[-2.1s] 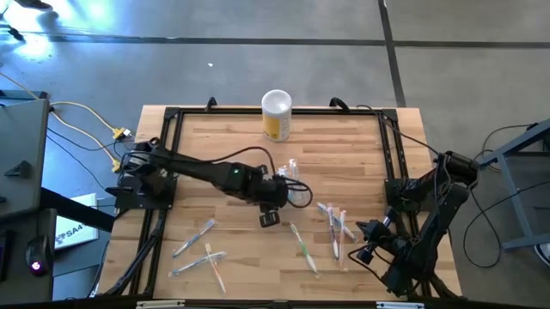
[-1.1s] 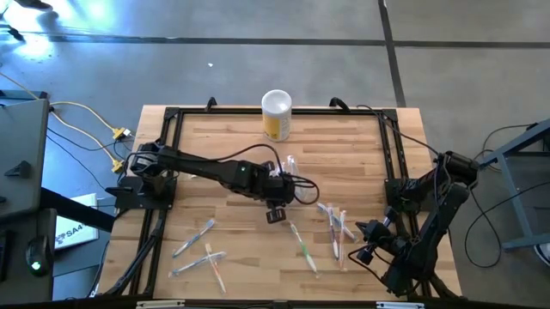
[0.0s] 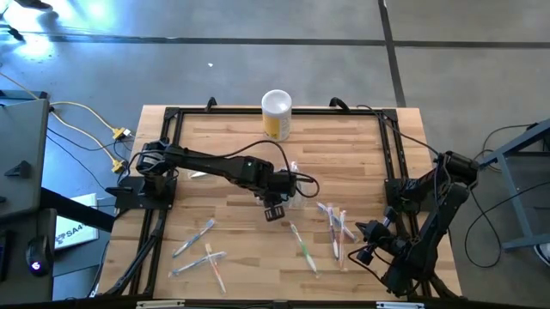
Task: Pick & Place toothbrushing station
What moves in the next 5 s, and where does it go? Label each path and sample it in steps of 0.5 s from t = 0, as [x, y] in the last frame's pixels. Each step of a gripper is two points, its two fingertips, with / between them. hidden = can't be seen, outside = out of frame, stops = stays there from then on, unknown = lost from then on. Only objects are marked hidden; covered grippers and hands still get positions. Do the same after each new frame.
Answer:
robot's left gripper: [276, 194]/[277, 199] [279, 192]/[280, 197] [283, 194]/[285, 200] [283, 195]/[286, 201] [288, 193]/[292, 203] [286, 203]/[288, 214] [244, 204]/[247, 216] [233, 174]/[234, 185] [229, 170]/[231, 180] [224, 168]/[227, 178] [232, 158]/[236, 167]

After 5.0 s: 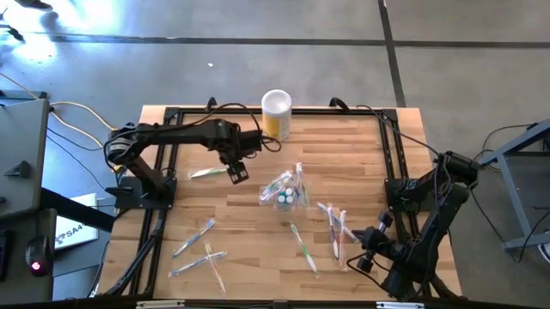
wrapped green toothbrush: [215, 171] [215, 171] [214, 170] [213, 171] [211, 177] [213, 183] [250, 201] [269, 198] [270, 188] [274, 187] [275, 189]
robot's left gripper: [232, 158]/[236, 167] [228, 165]/[232, 174] [226, 164]/[230, 173] [219, 168]/[223, 174] [220, 177]/[220, 177] [231, 174]/[231, 175] [271, 217]/[271, 217] [278, 192]/[278, 192] [269, 187]/[269, 188] [273, 187]/[273, 187] [274, 188]/[274, 189]

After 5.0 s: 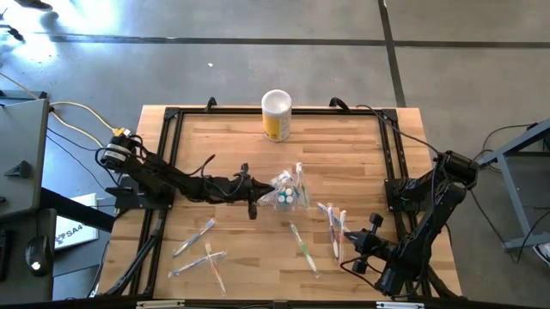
robot's left gripper: [274, 188]/[274, 189] [274, 185]/[276, 194] [270, 180]/[272, 192] [263, 204]/[262, 217] [261, 208]/[260, 220] stops
robot's right gripper: [344, 233]/[344, 233] [344, 233]/[344, 233] [346, 240]/[347, 238] [349, 235]/[354, 227] [350, 231]/[356, 225] [345, 231]/[350, 226] [338, 224]/[344, 219] [331, 225]/[337, 220] [331, 225]/[337, 221] stops

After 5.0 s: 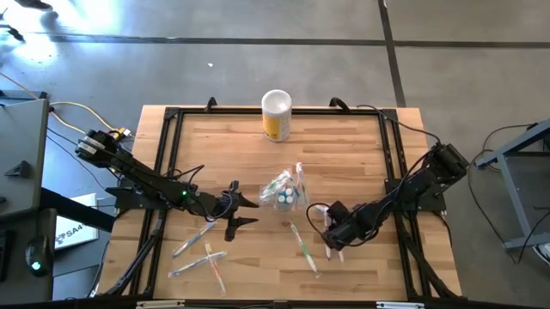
wrapped orange toothbrush: [337, 235] hidden hidden hidden [355, 212] [347, 215] [321, 213] [308, 197] [302, 186] stops
robot's right gripper: [332, 229]/[337, 225] [331, 225]/[335, 221] [333, 223]/[333, 222] [330, 226]/[330, 226] [345, 211]/[345, 210] [347, 199]/[347, 199] [315, 206]/[315, 206] [305, 189]/[305, 189] [300, 183]/[300, 182] [300, 184]/[300, 184] [300, 190]/[302, 185]

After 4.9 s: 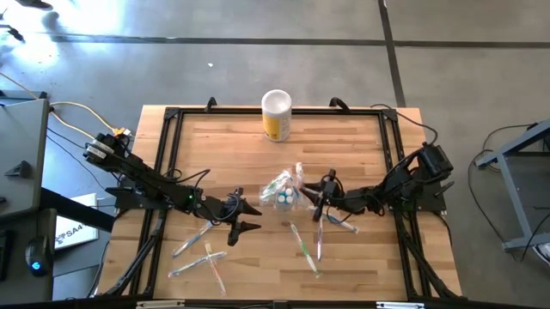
wrapped blue toothbrush: [333, 220] [333, 220] [333, 220] [333, 220] [333, 220] [334, 219] [334, 214] [331, 206] [320, 219] [314, 224] [312, 226]
robot's left gripper: [262, 216]/[261, 227] [262, 216]/[261, 227] [262, 216]/[261, 227] [262, 216]/[261, 227] [262, 216]/[261, 227] [262, 215]/[261, 226] [262, 215]/[262, 226] [266, 214]/[265, 226] [288, 220]/[287, 234] [305, 220]/[304, 235] [306, 220]/[305, 235]
robot's right gripper: [300, 189]/[301, 185] [303, 201]/[307, 187] [324, 215]/[327, 201] [333, 224]/[334, 211] [331, 223]/[333, 210] [331, 218]/[333, 212] [332, 213]/[332, 212] [327, 203]/[328, 202] [314, 223]/[314, 222] [308, 224]/[309, 223] [308, 226]/[308, 225]

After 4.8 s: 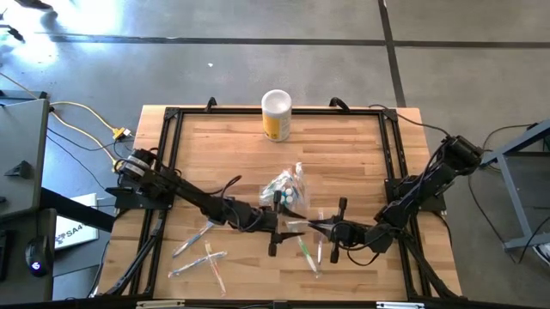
wrapped blue toothbrush: [313, 223] [312, 229] [311, 229] [311, 231] [301, 230] [277, 197] [277, 187] stops
robot's left gripper: [306, 220]/[305, 235] [306, 219]/[305, 234] [306, 224]/[305, 233] [305, 230]/[305, 231] [300, 235]/[300, 236] [273, 193]/[274, 193] [267, 186]/[267, 187] [269, 189]/[270, 190] [268, 192]/[270, 196] [273, 189]/[276, 197] [257, 188]/[260, 197]
robot's right gripper: [309, 224]/[309, 223] [307, 230]/[307, 229] [307, 229]/[307, 228] [306, 236]/[306, 230] [320, 238]/[326, 216] [325, 256]/[327, 233] [325, 256]/[326, 233] stops

